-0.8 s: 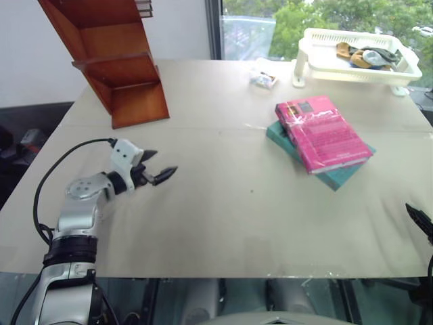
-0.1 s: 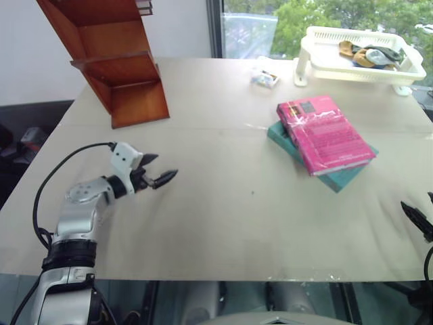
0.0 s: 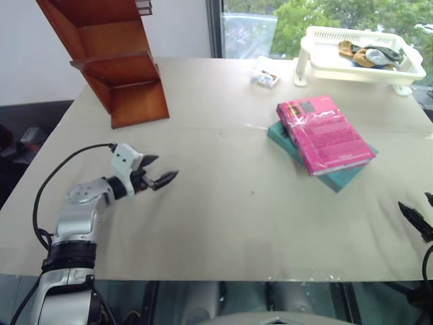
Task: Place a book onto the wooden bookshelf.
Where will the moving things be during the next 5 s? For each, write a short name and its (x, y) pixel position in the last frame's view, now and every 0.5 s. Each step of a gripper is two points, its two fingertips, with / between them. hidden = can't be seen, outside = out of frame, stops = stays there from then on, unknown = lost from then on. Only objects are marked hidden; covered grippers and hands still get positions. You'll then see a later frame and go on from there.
pink book: (325, 135) (325, 135) (325, 135) (325, 135) (308, 132) (277, 142) (261, 148) (250, 152) (236, 158) (227, 162) (227, 162)
teal book: (322, 146) (322, 146) (322, 146) (322, 146) (312, 144) (283, 153) (267, 158) (257, 163) stops
left gripper: (159, 156)/(179, 171) (161, 151)/(181, 167) (174, 143)/(186, 166) (187, 135)/(192, 165) (181, 132)/(187, 161) (178, 131)/(185, 160) (177, 132)/(184, 161) (176, 132)/(184, 161) (175, 134)/(184, 162) (176, 136)/(186, 163) (178, 150)/(189, 167)
right gripper: (398, 201)/(425, 192) (395, 201)/(421, 192) (383, 170)/(397, 162) (371, 138)/(373, 132) (348, 154)/(349, 145) (319, 163)/(321, 154) (311, 149)/(318, 141) (308, 130)/(321, 124) (270, 145)/(286, 134) (245, 161)/(260, 147) (282, 172)/(294, 149)

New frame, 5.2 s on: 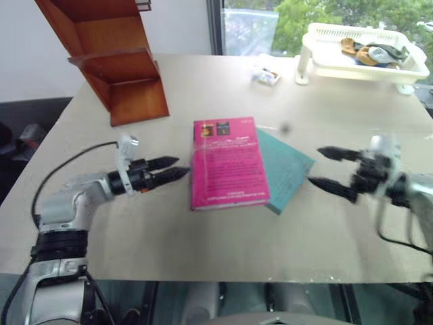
pink book: (228, 162) (232, 161) (238, 150) (245, 140) (249, 103) (215, 41) (172, 36) (159, 27) (138, 5) (134, 17) (131, 28)
left gripper: (179, 158)/(190, 169) (202, 158)/(200, 169) (209, 153)/(207, 162) (217, 147)/(214, 155) (221, 119)/(215, 121) (186, 56)/(175, 44) (148, 43)/(140, 32) (138, 32)/(131, 23) (122, 9)/(116, 1) (119, 21)/(113, 9) (115, 32)/(111, 16)
right gripper: (308, 179)/(317, 150) (365, 220)/(363, 175) (381, 207)/(377, 161) (398, 193)/(390, 148) (432, 179)/(415, 134) outside outside outside outside outside outside

